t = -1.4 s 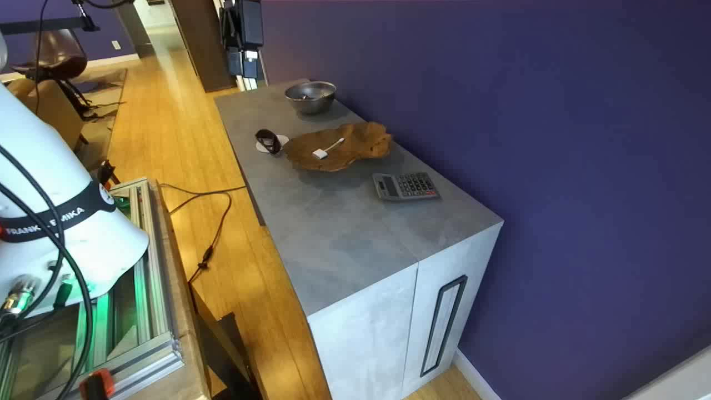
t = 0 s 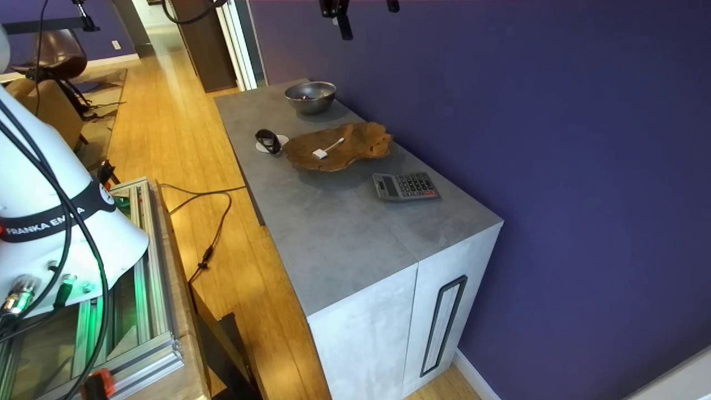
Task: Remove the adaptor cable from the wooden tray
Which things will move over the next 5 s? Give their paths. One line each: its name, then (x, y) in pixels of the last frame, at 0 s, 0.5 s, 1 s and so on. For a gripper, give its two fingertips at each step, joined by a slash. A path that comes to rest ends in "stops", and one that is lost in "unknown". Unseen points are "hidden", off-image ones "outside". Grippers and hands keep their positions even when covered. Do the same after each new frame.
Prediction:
gripper: (396, 9)/(353, 37) (385, 19)/(346, 43) (313, 89)/(292, 85) (296, 100)/(279, 93) (301, 105)/(282, 93) (302, 129)/(278, 120) (323, 136)/(300, 128) (341, 149)/(321, 140) (341, 146)/(321, 138) (341, 151)/(328, 146) (333, 149)/(330, 148)

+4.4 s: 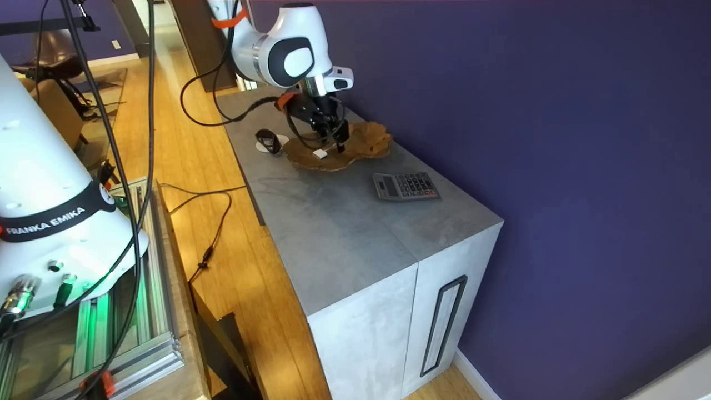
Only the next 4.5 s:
white adaptor cable: (325, 150) (325, 150) (325, 150) (327, 146) (322, 129) (303, 88) (278, 87) (257, 88) (259, 98) (264, 106)
gripper: (342, 151)/(327, 144) (334, 149)/(330, 148) (332, 152)/(327, 150) (330, 152)/(328, 151) (333, 131)/(332, 130) (299, 85)/(298, 84) (289, 89)/(288, 89) (248, 84)/(247, 84) (266, 100)/(265, 100) (272, 101)/(264, 104)

